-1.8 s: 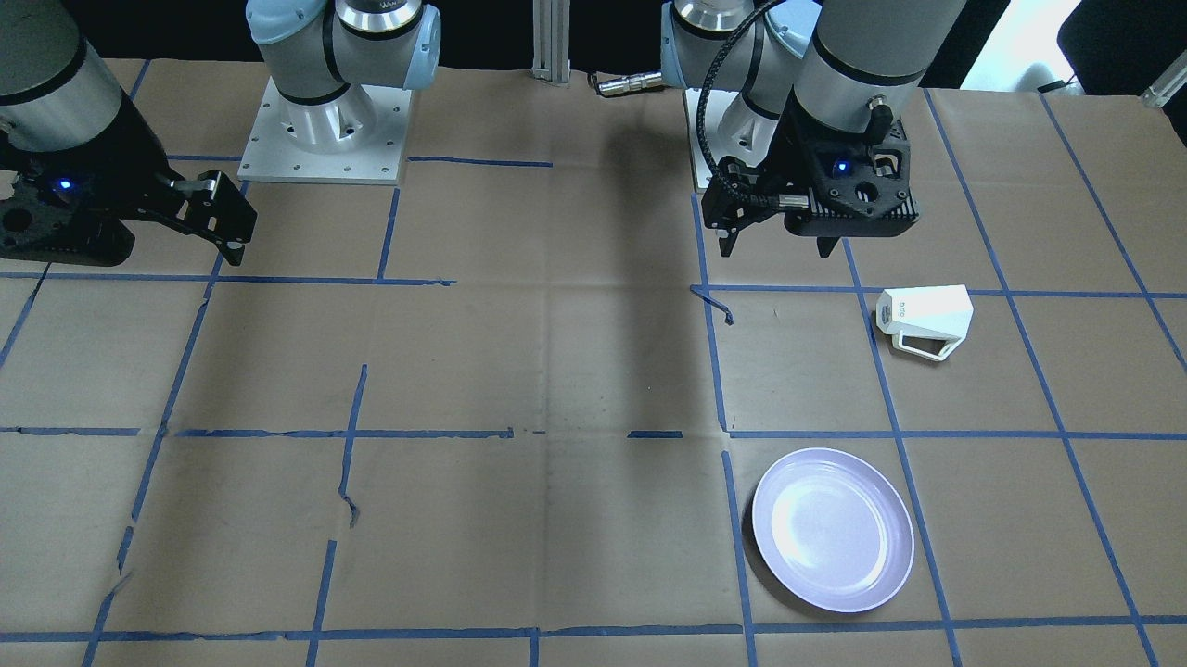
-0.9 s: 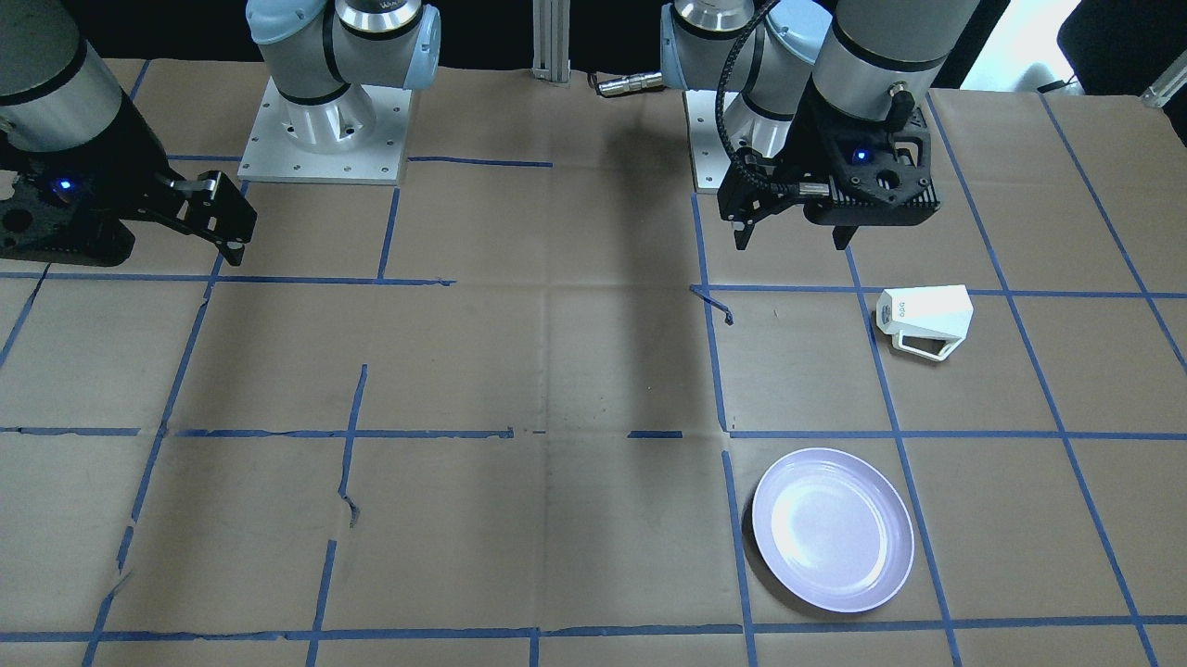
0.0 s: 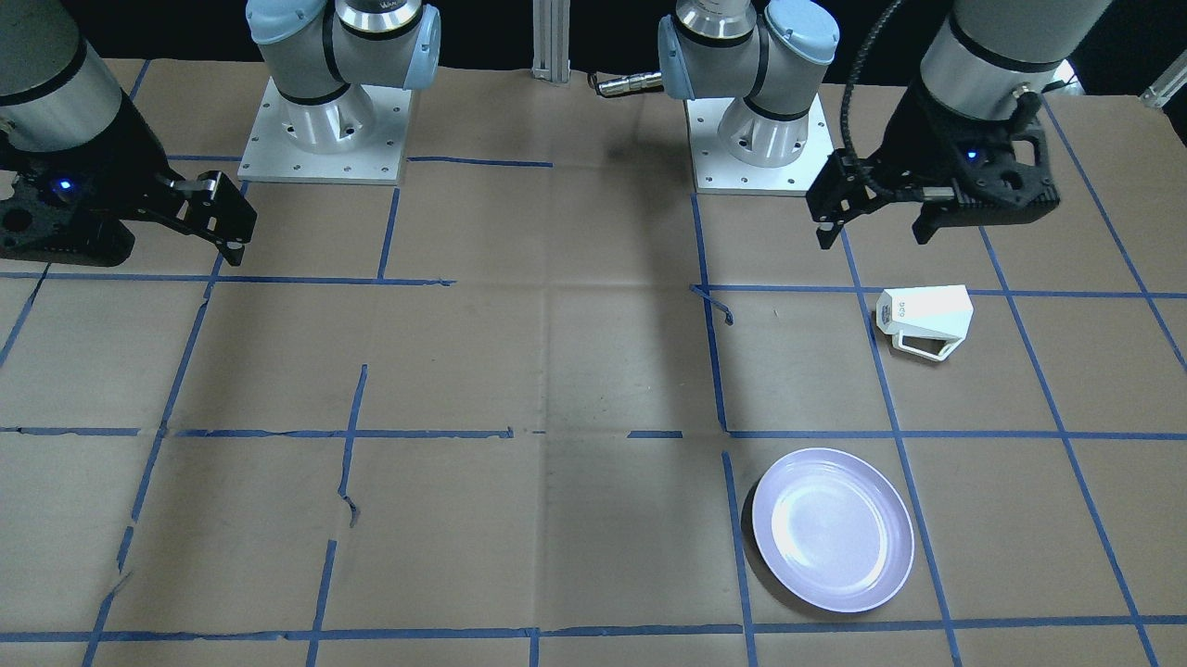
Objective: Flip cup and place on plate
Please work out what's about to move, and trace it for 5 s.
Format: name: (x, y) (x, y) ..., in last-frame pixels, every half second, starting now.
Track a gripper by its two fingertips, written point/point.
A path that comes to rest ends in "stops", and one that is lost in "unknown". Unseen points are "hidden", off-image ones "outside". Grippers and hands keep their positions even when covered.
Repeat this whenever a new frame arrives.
robot's left gripper: (911, 239)/(823, 243) (1016, 221)/(935, 223) (1106, 220)/(1040, 208) (1111, 269)/(1067, 245) (1073, 325)/(1046, 296) (1036, 327)/(1025, 296) (1004, 325)/(1007, 292) (976, 326)/(988, 291) (960, 320)/(980, 286) (949, 322)/(971, 289) (945, 317)/(956, 302)

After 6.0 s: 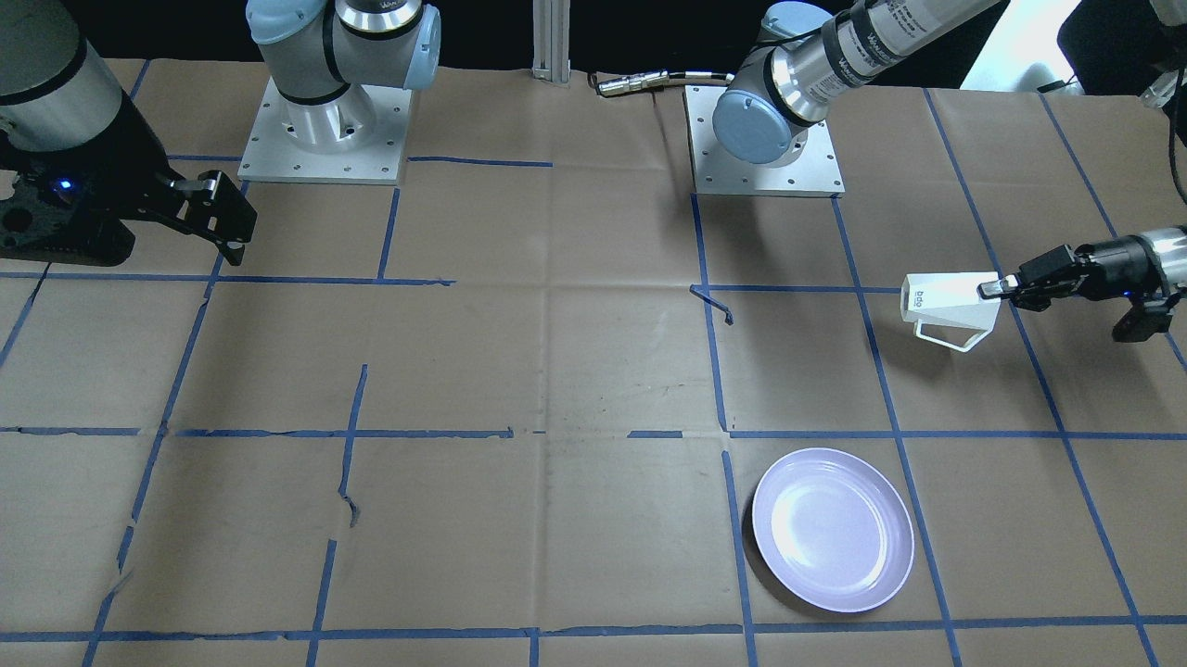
white faceted cup: (950, 306) (965, 318) (973, 348) (956, 430) (926, 467) (893, 496) (860, 524) (847, 532) stops
robot's left gripper: (977, 294)/(977, 293) (1001, 268)/(1000, 267) (986, 331)/(984, 330) (942, 406)/(939, 405) (907, 493)/(904, 493) (858, 539)/(854, 538) (831, 519)/(828, 518) (829, 517)/(819, 514) (878, 520)/(809, 501) (912, 473)/(824, 452) (944, 352)/(850, 335)

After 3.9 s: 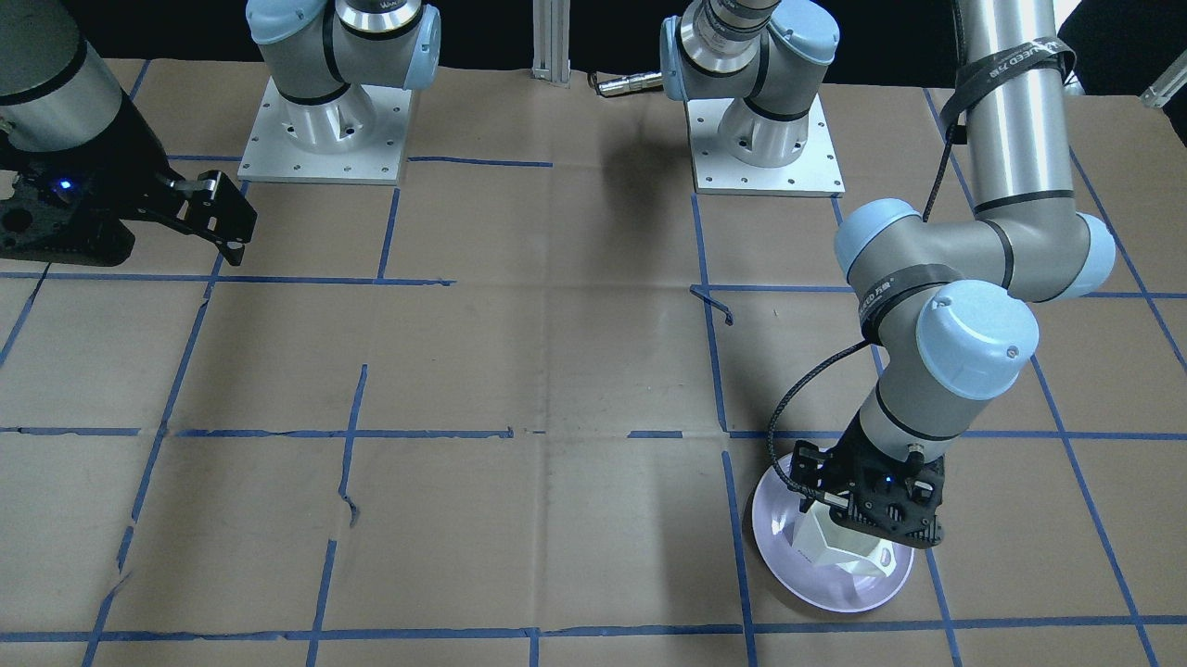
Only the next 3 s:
robot's left gripper: (861, 521)/(808, 506) (904, 494)/(818, 472) (941, 388)/(848, 370) (926, 287)/(832, 273) (862, 266)/(769, 255) (843, 259)/(752, 251) (839, 256)/(748, 248)

